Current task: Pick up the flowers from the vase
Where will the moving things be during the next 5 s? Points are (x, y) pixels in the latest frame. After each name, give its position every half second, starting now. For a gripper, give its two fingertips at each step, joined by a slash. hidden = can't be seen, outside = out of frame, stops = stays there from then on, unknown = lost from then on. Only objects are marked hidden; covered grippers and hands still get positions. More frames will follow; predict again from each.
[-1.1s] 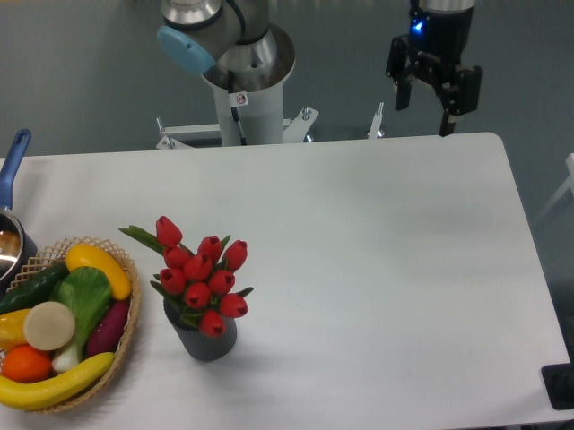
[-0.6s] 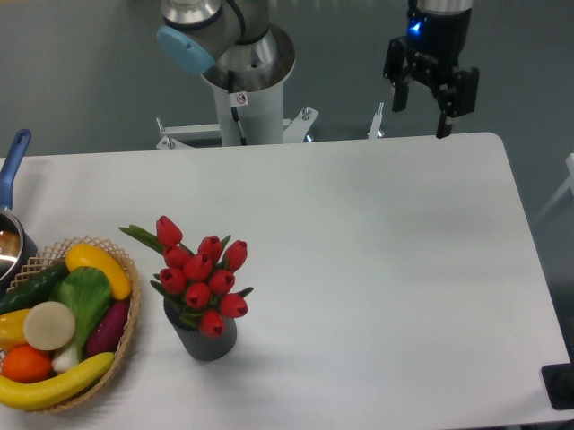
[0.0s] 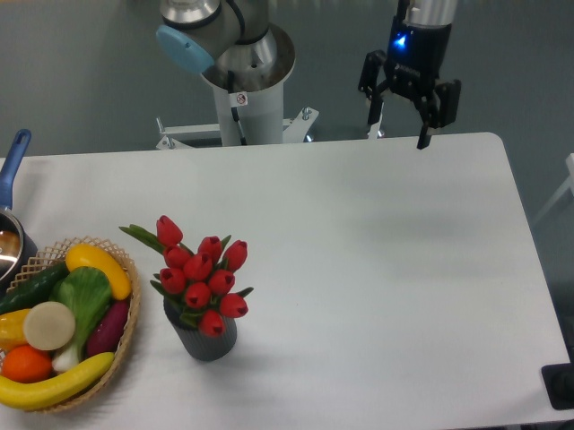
gripper: (421, 145)/(374, 123) (380, 172)/(333, 148) (338, 213)/(294, 183) (309, 257)/(267, 224) (271, 265)/(232, 228) (256, 285)/(220, 245) (243, 301)/(209, 258) (217, 301)/(189, 256) (207, 315)/(181, 268) (204, 319)/(181, 277) (195, 310)/(182, 286)

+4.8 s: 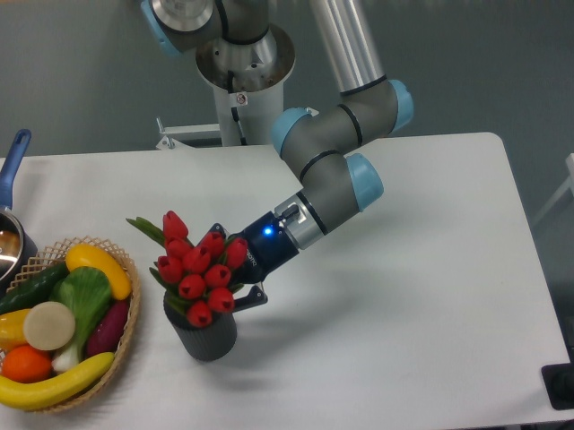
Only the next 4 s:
red tulip bouquet: (196, 273) (196, 271) (195, 260) (192, 245) (190, 232) (194, 214) (208, 192) (302, 179) (408, 166)
gripper: (196, 312)/(181, 285) (194, 306)/(182, 286) (194, 295)/(180, 274) (190, 281)/(175, 260) (188, 274)/(171, 251) (182, 255)/(164, 231) (199, 236)/(178, 213) (299, 218)/(274, 201) (415, 199)/(387, 186)

